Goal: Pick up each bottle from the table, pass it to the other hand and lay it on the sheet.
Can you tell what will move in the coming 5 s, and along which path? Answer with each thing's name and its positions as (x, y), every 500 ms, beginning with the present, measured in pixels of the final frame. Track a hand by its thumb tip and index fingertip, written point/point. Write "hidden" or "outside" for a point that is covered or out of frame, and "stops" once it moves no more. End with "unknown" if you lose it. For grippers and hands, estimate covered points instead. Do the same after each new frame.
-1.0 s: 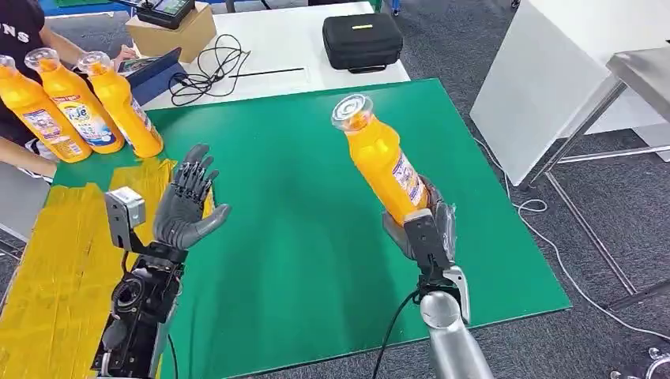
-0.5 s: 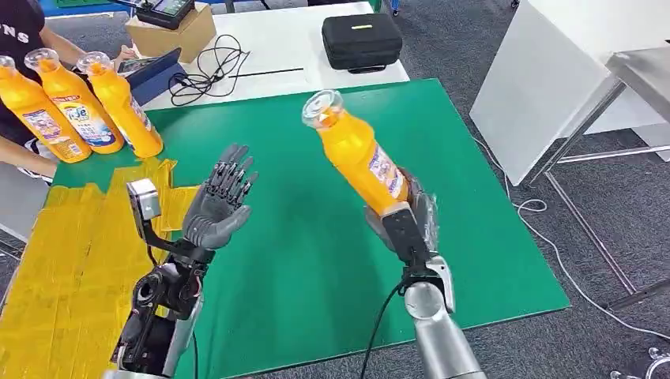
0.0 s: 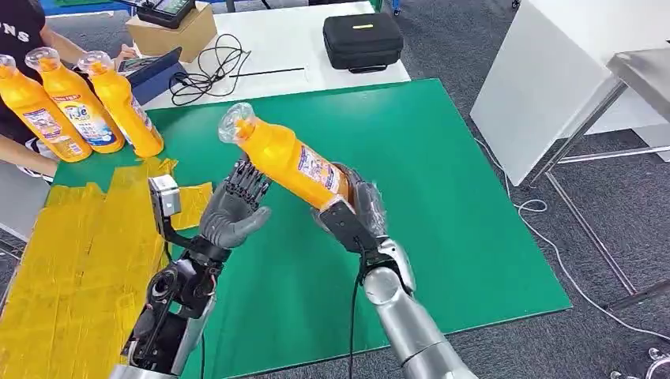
orange detergent bottle: (290, 163) (279, 164) (259, 170) (227, 188) (210, 197) (207, 199) (205, 198) (166, 172) (143, 157) (146, 168) (145, 187)
left robot hand: (268, 210)/(264, 157) (266, 207)/(260, 156) (259, 203)/(249, 154) (248, 206)/(237, 152) (237, 207)/(231, 168) (233, 207)/(230, 181) (235, 205)/(227, 181) (179, 187)/(160, 156) (156, 175)/(142, 140) (167, 183)/(163, 150) (165, 201)/(163, 167)
right robot hand: (315, 211)/(337, 164) (304, 211)/(322, 165) (285, 214)/(302, 171) (259, 228)/(271, 187) (245, 235)/(254, 197) (242, 237)/(251, 200) (243, 243)/(247, 196) (293, 235)/(325, 168) (338, 223)/(395, 145) (348, 219)/(409, 141) (348, 223)/(409, 144)

